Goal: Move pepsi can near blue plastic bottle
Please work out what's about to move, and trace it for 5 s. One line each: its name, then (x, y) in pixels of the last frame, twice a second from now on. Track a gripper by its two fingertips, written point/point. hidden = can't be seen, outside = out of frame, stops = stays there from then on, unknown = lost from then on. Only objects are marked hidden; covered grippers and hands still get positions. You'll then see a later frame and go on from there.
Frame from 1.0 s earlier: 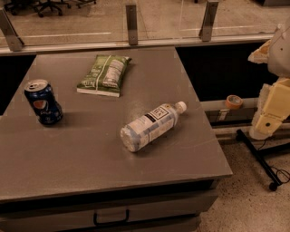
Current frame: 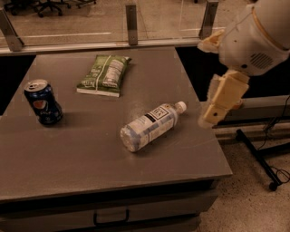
blue pepsi can: (43, 102) (43, 102) (43, 102) (43, 102) (43, 102) (43, 102) (43, 102) (43, 102) (43, 102) (58, 95) (73, 87)
robot gripper with yellow fingers: (203, 124)/(199, 46) (155, 114)/(153, 40) (121, 110)/(119, 38) (100, 109)/(98, 40) (91, 112)/(88, 48) (82, 115)/(79, 57) (68, 113)/(65, 58) (55, 119)/(50, 73) (43, 119)/(42, 91) (58, 110)/(57, 85) (72, 101)/(73, 80)

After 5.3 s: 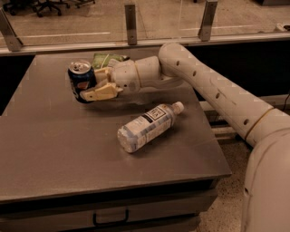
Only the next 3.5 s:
blue pepsi can: (83, 82) (107, 78) (122, 82) (133, 89) (138, 93) (139, 95) stops
clear plastic bottle with blue and white label: (149, 127) (149, 127) (149, 127) (150, 127) (152, 128) (155, 131) (162, 140) (164, 144)
robot gripper with yellow fingers: (82, 95)/(83, 76) (106, 92)/(108, 73) (122, 96)/(123, 76) (132, 102)/(135, 83) (137, 109)/(139, 84) (143, 115)/(140, 79) (147, 111)/(144, 66) (149, 105)/(151, 57)

